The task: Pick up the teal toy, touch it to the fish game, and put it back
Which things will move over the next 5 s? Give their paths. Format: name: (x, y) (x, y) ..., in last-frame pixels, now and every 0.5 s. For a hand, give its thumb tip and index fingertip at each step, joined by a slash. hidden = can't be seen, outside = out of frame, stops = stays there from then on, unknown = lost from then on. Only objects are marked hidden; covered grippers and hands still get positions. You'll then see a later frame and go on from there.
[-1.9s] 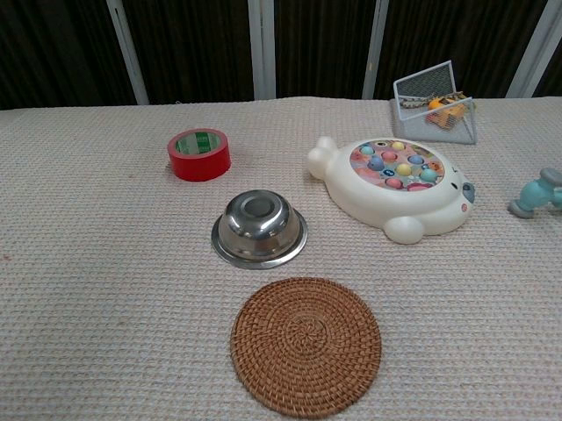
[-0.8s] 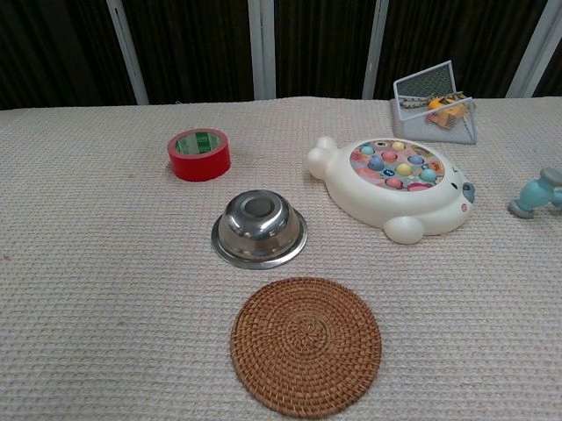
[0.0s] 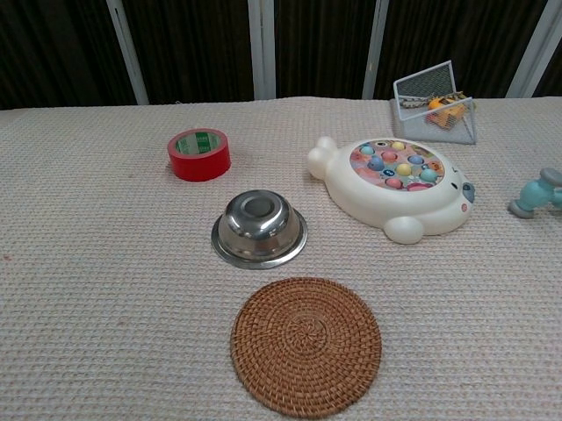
teal toy hammer: (543, 194) (543, 194) (543, 194) (543, 194) (543, 194) (545, 196) (546, 193) (540, 170) (516, 148) (472, 139) (460, 150)
five-fingered robot hand: outside (560, 198)/(542, 172) (560, 202)/(546, 176) (560, 204)/(539, 180) (559, 205)/(543, 185) (557, 206)/(540, 203) (557, 203)/(544, 209) (548, 181)/(537, 190) (520, 158)/(511, 170) (475, 146)/(468, 160) (463, 155)/(458, 169)

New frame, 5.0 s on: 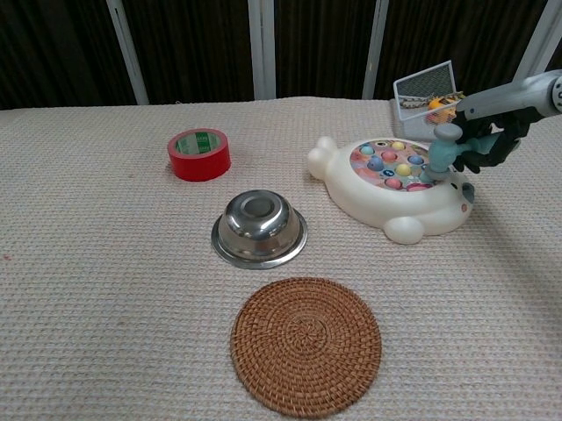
teal toy hammer: (460, 150) (462, 135) (442, 143) (440, 137) (483, 146) (517, 171) (528, 183) (533, 190) stops
five-fingered robot hand: (463, 155)/(458, 169) (462, 142)/(458, 156) (442, 150)/(439, 164) (439, 145)/(440, 158) (482, 155)/(483, 168) (521, 179)/(520, 192) (535, 192)/(533, 204) (540, 198)/(534, 210) (538, 199)/(528, 211) stops

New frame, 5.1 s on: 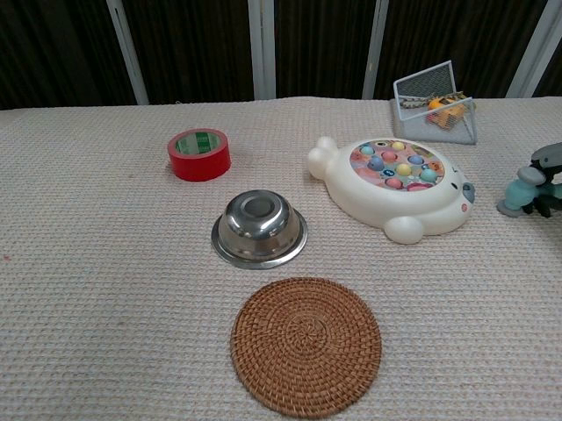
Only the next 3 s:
five-fingered robot hand: (538, 199)/(528, 212) (542, 206)/(527, 210) (544, 203)/(518, 187) (541, 198)/(500, 172) (538, 194)/(494, 167) (544, 192)/(500, 165) (549, 190)/(504, 161)

